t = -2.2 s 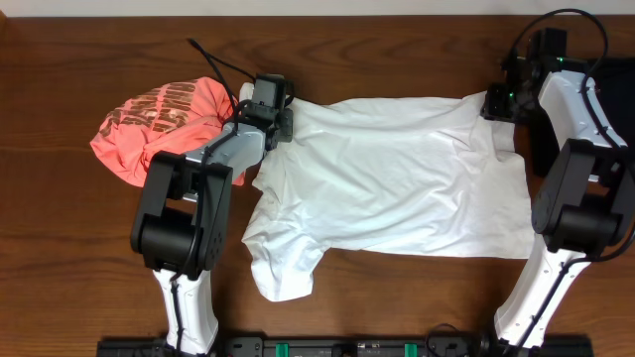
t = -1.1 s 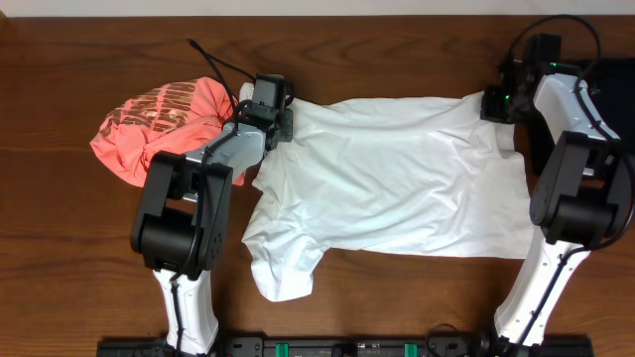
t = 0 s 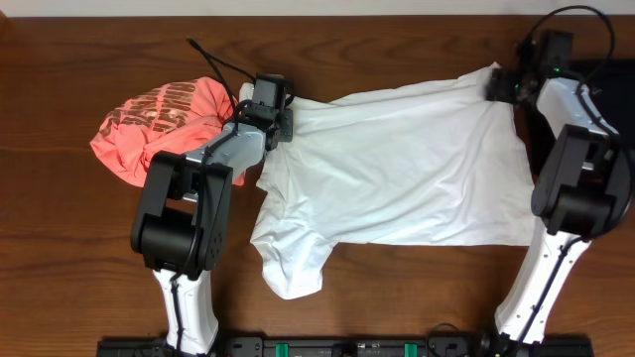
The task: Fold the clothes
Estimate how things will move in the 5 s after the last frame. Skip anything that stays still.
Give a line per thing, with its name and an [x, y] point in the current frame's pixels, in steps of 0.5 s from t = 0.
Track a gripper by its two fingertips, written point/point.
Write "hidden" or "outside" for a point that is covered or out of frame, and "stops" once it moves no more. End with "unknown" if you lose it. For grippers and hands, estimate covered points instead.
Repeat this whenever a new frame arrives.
robot's left gripper: [271, 120]/[272, 120] [238, 120]/[277, 120] [229, 131]/[276, 130] [237, 205]/[285, 202] [229, 229]/[280, 223] [233, 238]/[276, 216] [242, 251]/[269, 215] [264, 263]/[286, 231] [271, 272]/[296, 242] [271, 273]/[296, 243] [269, 277]/[302, 242]
robot's right gripper: [489, 86]/[526, 92] [503, 64]/[549, 72] [482, 97]/[524, 110] [487, 142]/[531, 157] [501, 193]/[553, 216] [515, 206]/[541, 252] [519, 204]/[534, 252] [510, 214]/[526, 259] [505, 213]/[521, 252] [506, 213]/[512, 228] [504, 212]/[523, 247]

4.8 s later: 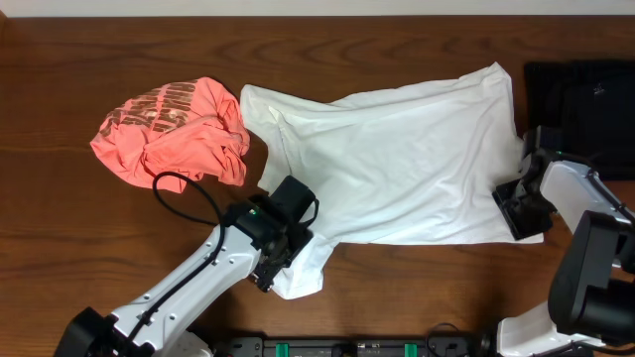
robot's left gripper: [270, 275]/[299, 243] [268, 277]/[302, 242] [269, 277]/[301, 244] [269, 282]/[282, 265] [275, 273]/[276, 272] [275, 273]/[276, 272] [274, 274]/[275, 273] [275, 274]/[275, 273] [273, 272]/[274, 272] [269, 255]/[270, 254] [260, 244]/[261, 243]
robot's right gripper: [505, 211]/[517, 235] [504, 213]/[524, 249] [508, 206]/[528, 241] [512, 198]/[534, 234] [510, 204]/[534, 240] [527, 204]/[548, 242] [523, 211]/[541, 247] [532, 217]/[544, 240] [537, 226]/[537, 226] [531, 234]/[531, 234] [535, 241]/[535, 241]

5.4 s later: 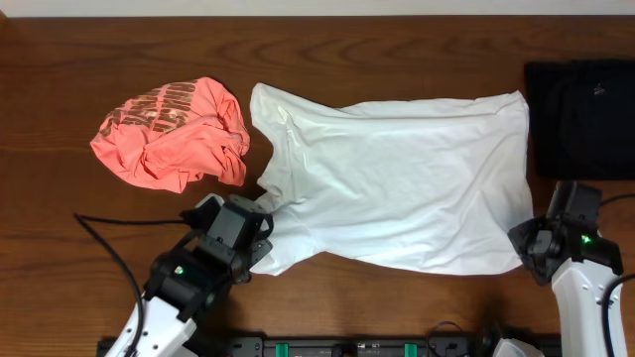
white t-shirt: [392, 182] [392, 180] [393, 172] [395, 164] [393, 162] [390, 173] [390, 174] [392, 164] stops
robot's left gripper: [252, 240]/[253, 240] [242, 230]/[243, 230] [238, 185]/[238, 184] [240, 172]/[241, 171] [228, 169]/[229, 168] [211, 206]/[212, 205] [224, 204]/[225, 203] [245, 171]/[246, 171] [231, 150]/[231, 150] [227, 155]/[249, 139] [218, 150]/[261, 128]
robot's right gripper: [529, 247]/[529, 247] [534, 243]/[534, 243] [547, 223]/[547, 223] [544, 215]/[544, 215] [542, 213]/[542, 213] [543, 232]/[543, 232] [543, 229]/[543, 229] [543, 209]/[543, 209] [536, 202]/[536, 202] [532, 196]/[538, 205] [524, 169]/[546, 194]

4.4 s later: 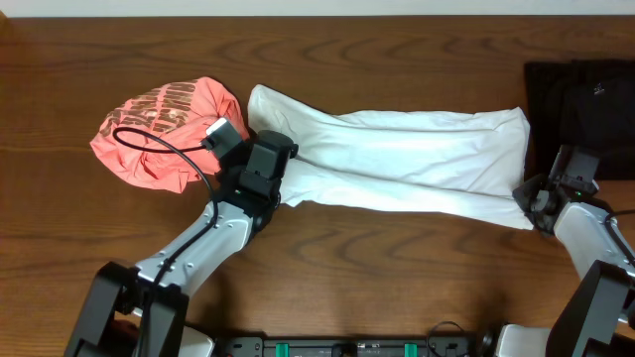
robot's left gripper: [232, 150]/[243, 142] [218, 152]/[260, 129] [218, 148]/[267, 136] [222, 113]/[274, 111] [229, 80]/[279, 77] [219, 61]/[268, 55] [232, 77]/[277, 77] [242, 79]/[284, 88] [249, 87]/[287, 98] [258, 88]/[283, 95] [271, 97]/[271, 98]
robot's right gripper: [533, 201]/[535, 203] [524, 173]/[546, 199] [518, 146]/[543, 160] [498, 88]/[529, 94] [503, 68]/[536, 75] [490, 68]/[528, 73] [468, 70]/[497, 71] [476, 98]/[504, 101] [479, 105]/[505, 108] [479, 108]/[505, 111] [484, 110]/[507, 113]

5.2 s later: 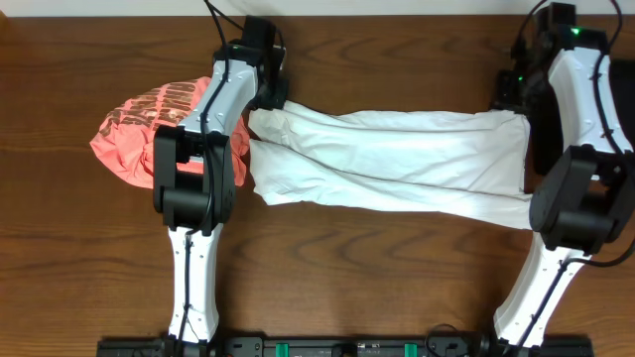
white t-shirt: [390, 161] [389, 161] [388, 161] [388, 161] [385, 160] [383, 161] [384, 167] [383, 172] stops
robot's left gripper: [270, 99]/[271, 99] [261, 91]/[262, 91] [260, 93]/[261, 93] [259, 93]/[260, 93] [255, 92]/[256, 92] [248, 95]/[249, 95] [234, 115]/[235, 115] [234, 127]/[235, 127] [251, 150]/[252, 150] [228, 162]/[271, 164] [221, 140]/[268, 141]
robot's right gripper: [494, 105]/[516, 109] [510, 93]/[533, 96] [498, 115]/[516, 118] [507, 116]/[507, 116] [507, 117]/[507, 117] [533, 125]/[533, 125] [534, 140]/[534, 140] [529, 155]/[529, 155] [526, 161]/[526, 161] [526, 160]/[528, 161] [542, 165]/[557, 174]

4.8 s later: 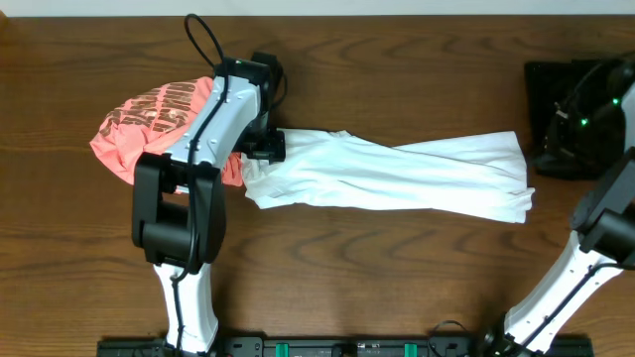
white t-shirt: [383, 175] [383, 175] [383, 175] [383, 175] [383, 175] [383, 175] [383, 175] [382, 175] [384, 178] [406, 175] [395, 174]
robot's left gripper: [224, 158]/[269, 161] [221, 119]/[271, 117] [226, 118]/[276, 116] [223, 130]/[274, 129] stops
robot's right gripper: [533, 161]/[541, 166] [527, 155]/[552, 169] [499, 149]/[535, 155] [508, 124]/[563, 135] [491, 161]/[536, 172] [487, 185]/[525, 197] [491, 179]/[523, 188] [490, 180]/[508, 185] [498, 190]/[498, 190] [536, 163]/[536, 163] [483, 164]/[483, 164]

